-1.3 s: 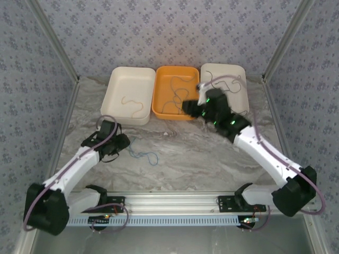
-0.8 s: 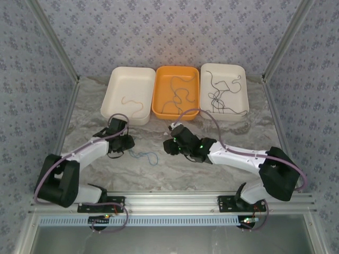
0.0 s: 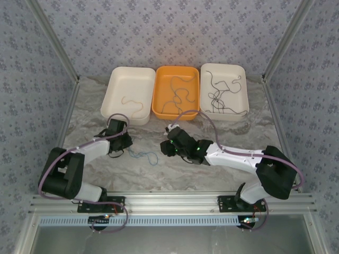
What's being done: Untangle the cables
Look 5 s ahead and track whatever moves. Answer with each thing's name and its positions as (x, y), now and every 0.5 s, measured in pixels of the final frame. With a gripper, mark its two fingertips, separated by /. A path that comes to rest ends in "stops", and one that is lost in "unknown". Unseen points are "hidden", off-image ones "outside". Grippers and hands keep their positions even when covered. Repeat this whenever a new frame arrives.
blue cable: (142, 153) (142, 153) (137, 146) (139, 140) (142, 138) (142, 131) (141, 120) (141, 112) (147, 94) (165, 82) (178, 79)
robot's left gripper: (126, 142)/(128, 141) (128, 138)/(128, 138) (129, 125)/(129, 125) (132, 115)/(132, 115) (130, 102)/(130, 102) (132, 92)/(132, 92) (133, 80)/(133, 80) (134, 76)/(134, 75) (139, 54)/(140, 54) (153, 25)/(153, 25) (173, 29)/(173, 28)
robot's right gripper: (163, 145)/(168, 144) (162, 146)/(167, 144) (157, 136)/(164, 136) (154, 133)/(161, 135) (153, 133)/(160, 137) (161, 144)/(169, 145) (156, 153)/(164, 149) (154, 132)/(159, 130) (163, 126)/(163, 126) (173, 120)/(174, 120) (200, 104)/(200, 104)

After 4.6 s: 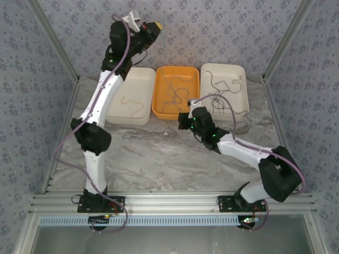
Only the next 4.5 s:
blue cable: (169, 80) (181, 79) (180, 85) (180, 90) (180, 95) stops
robot's left gripper: (160, 26)/(160, 26) (175, 34)/(175, 34) (178, 52)/(178, 52) (168, 73)/(178, 63) (149, 68)/(164, 58) (99, 106)/(115, 94) (86, 140)/(106, 134) (88, 130)/(106, 126) (91, 126)/(109, 122) (92, 123)/(110, 119)
robot's right gripper: (180, 114)/(180, 114) (203, 103)/(204, 103) (205, 111)/(205, 111) (207, 116)/(212, 117) (226, 109)/(244, 115) (252, 115)/(273, 126) (241, 130)/(261, 135) (235, 131)/(254, 135) (229, 122)/(247, 125) (230, 120)/(248, 122)

